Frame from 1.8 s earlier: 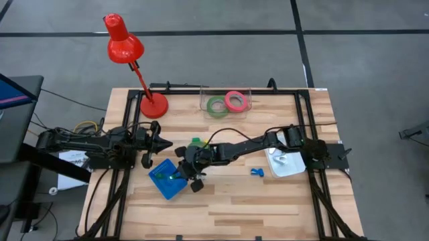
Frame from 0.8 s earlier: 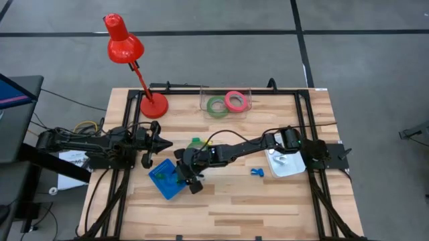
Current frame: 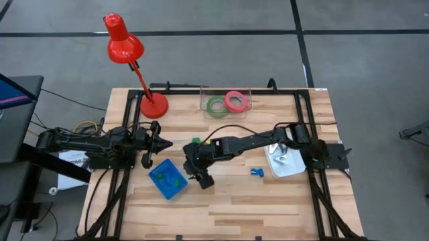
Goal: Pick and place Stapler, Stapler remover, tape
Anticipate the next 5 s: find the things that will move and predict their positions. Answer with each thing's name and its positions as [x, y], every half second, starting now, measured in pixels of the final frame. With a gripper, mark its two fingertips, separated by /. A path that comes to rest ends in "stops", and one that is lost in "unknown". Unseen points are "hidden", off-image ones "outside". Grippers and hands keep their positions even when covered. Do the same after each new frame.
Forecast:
robot's right gripper: [189, 178]/[184, 169] [194, 168]/[190, 158] [205, 162]/[202, 153] [217, 157]/[214, 148] [225, 155]/[222, 146] [219, 156]/[217, 147] [219, 156]/[217, 144] [217, 154]/[216, 143] [217, 158]/[215, 147] stops

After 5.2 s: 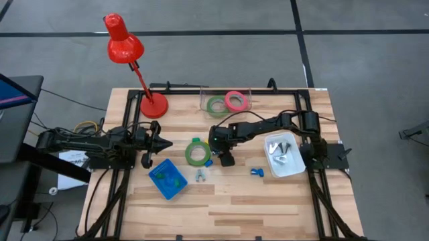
small blue stapler: [216, 151] [216, 151] [216, 151] [215, 150] [213, 149] [209, 151] [201, 155] [194, 157] [191, 161] [182, 168] [172, 174]
robot's right gripper: [218, 157]/[216, 148] [218, 155]/[217, 150] [217, 153]/[216, 150] [217, 153]/[216, 150] [216, 151]/[215, 148] [211, 152]/[211, 149] [203, 156]/[202, 153] [196, 158]/[195, 155] [194, 161]/[193, 158] [186, 170]/[184, 166] [173, 176]/[172, 173]

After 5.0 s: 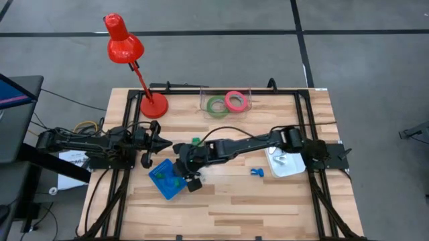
robot's right gripper: [173, 176]/[172, 173] [173, 180]/[172, 177] [172, 179]/[170, 175] [181, 184]/[177, 173] [186, 176]/[182, 165] [192, 173]/[188, 162] [204, 169]/[200, 158] [228, 169]/[224, 158] [242, 174]/[239, 163] [249, 178]/[246, 167] [254, 177]/[253, 166]

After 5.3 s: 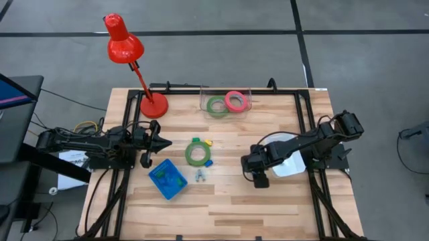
small blue stapler: hidden hidden hidden hidden hidden hidden [214, 160] [208, 159] [198, 160] [188, 162] [198, 156]
robot's right gripper: [253, 176]/[252, 165] [253, 174]/[252, 164] [252, 175]/[251, 164] [252, 173]/[251, 168] [250, 172]/[250, 169] [236, 171]/[235, 168] [218, 164]/[218, 161] [208, 160]/[207, 156] [195, 162]/[194, 158] [187, 164]/[187, 160] [196, 158]/[195, 154]

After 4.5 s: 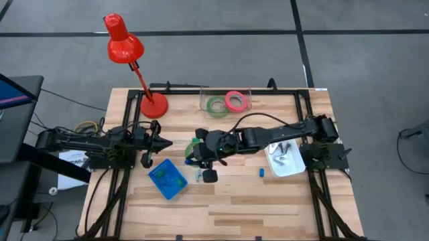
small blue stapler: [188, 162] [198, 156] [199, 161] [187, 167] [177, 172] [172, 175] [171, 176] stops
robot's right gripper: [187, 164]/[187, 160] [196, 158]/[195, 154] [200, 161]/[199, 157] [185, 169]/[185, 165] [175, 174]/[174, 170] [168, 177]/[168, 174] [168, 178]/[167, 175] [168, 180]/[167, 177] [170, 185]/[168, 174] [177, 184]/[174, 173] [188, 177]/[185, 166]

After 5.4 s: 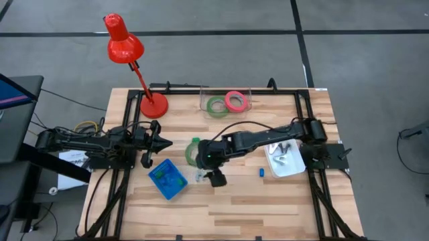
robot's right gripper: [203, 176]/[200, 165] [226, 176]/[224, 165] [250, 175]/[248, 163] [259, 177]/[256, 163] [262, 181]/[259, 167] [264, 179]/[261, 165] [265, 179]/[263, 167] [263, 179]/[261, 167] [263, 178]/[261, 168] stops

